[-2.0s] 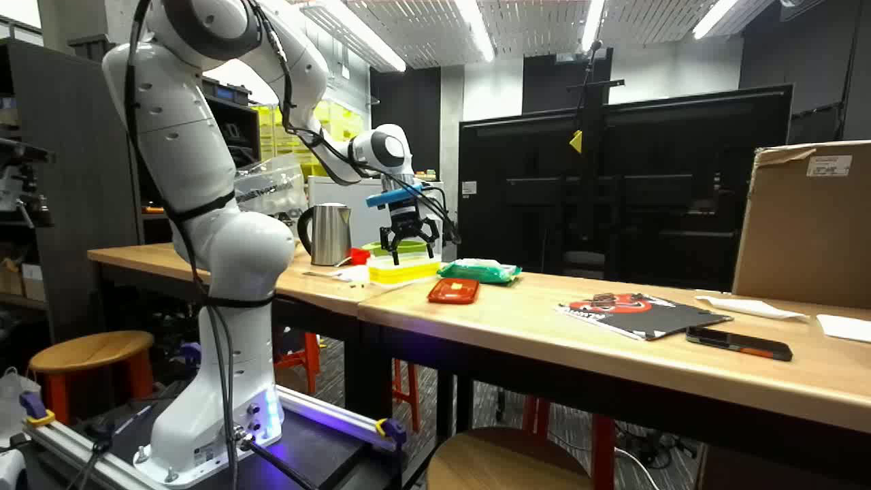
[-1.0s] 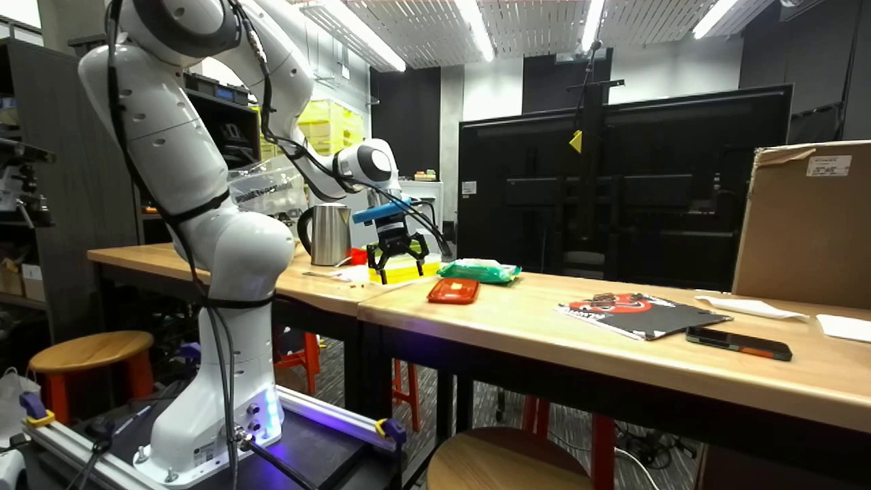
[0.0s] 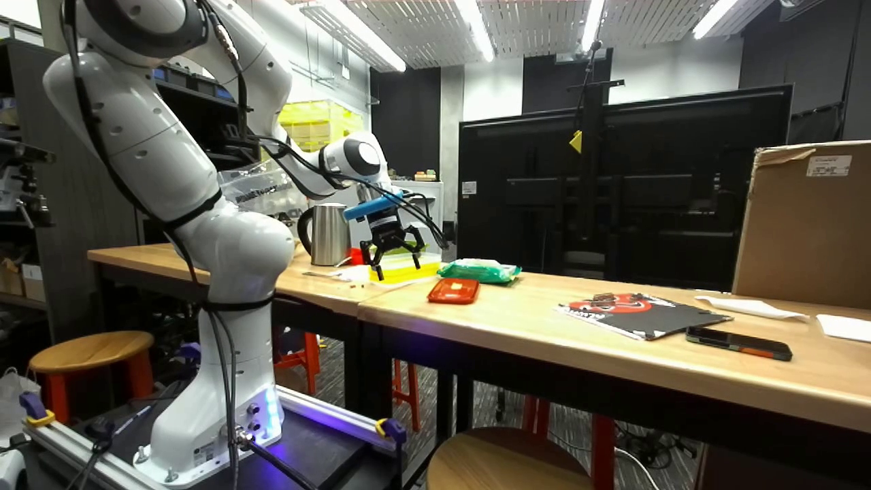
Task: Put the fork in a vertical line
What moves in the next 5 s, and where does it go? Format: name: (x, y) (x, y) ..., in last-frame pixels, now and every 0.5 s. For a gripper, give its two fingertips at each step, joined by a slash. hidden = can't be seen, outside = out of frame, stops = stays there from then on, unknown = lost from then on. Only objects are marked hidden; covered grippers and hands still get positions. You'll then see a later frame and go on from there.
gripper: (417, 269)/(384, 279) (418, 268)/(385, 279) (420, 255)/(390, 270) (404, 249)/(377, 263) (377, 257)/(353, 266) (364, 266)/(346, 275) (367, 260)/(352, 270) (370, 250)/(358, 260) (364, 245)/(352, 255) (357, 253)/(343, 263) (346, 264)/(330, 274)

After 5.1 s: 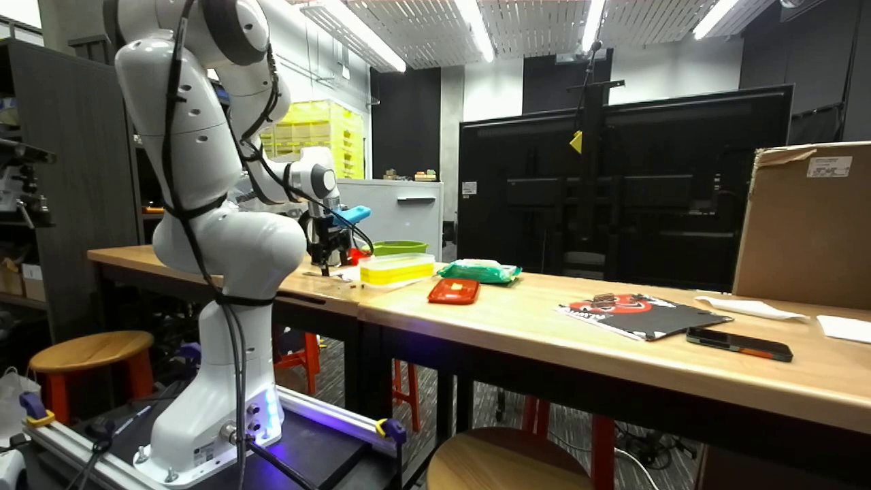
fork: (324, 275) (324, 275) (324, 275) (324, 275) (324, 275) (326, 276) (329, 276) (332, 276) (341, 276) (349, 276) (354, 277)
yellow plastic container: (397, 270) (397, 270) (397, 270) (399, 270) (401, 270) (403, 270) (404, 270) (406, 270) (411, 270) stops
gripper: (343, 264)/(327, 275) (341, 265)/(323, 276) (349, 265)/(327, 274) (349, 268)/(325, 275) (347, 272)/(321, 277) (344, 275)/(324, 279) (340, 278)/(333, 279) (342, 278)/(334, 279) (350, 277)/(342, 279) (355, 275)/(347, 276) (360, 277)/(352, 277)

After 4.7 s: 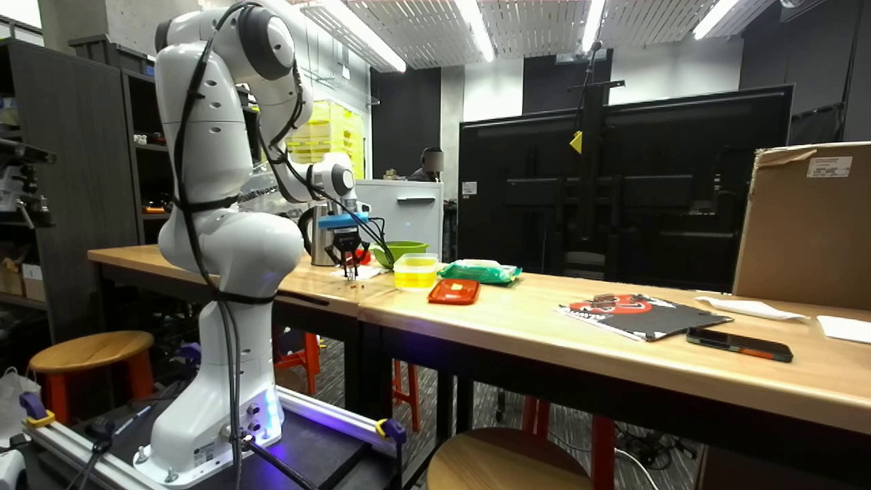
fork: (350, 276) (356, 277) (362, 278) stops
gripper: (356, 275)/(348, 276) (362, 277)/(355, 277) (369, 277)/(362, 277) (375, 278)/(369, 278) (378, 279)/(372, 279) (382, 279)/(370, 279) (384, 273)/(362, 273) (370, 266)/(346, 269) (370, 264)/(344, 272) (378, 250)/(354, 262) (379, 248)/(355, 260)

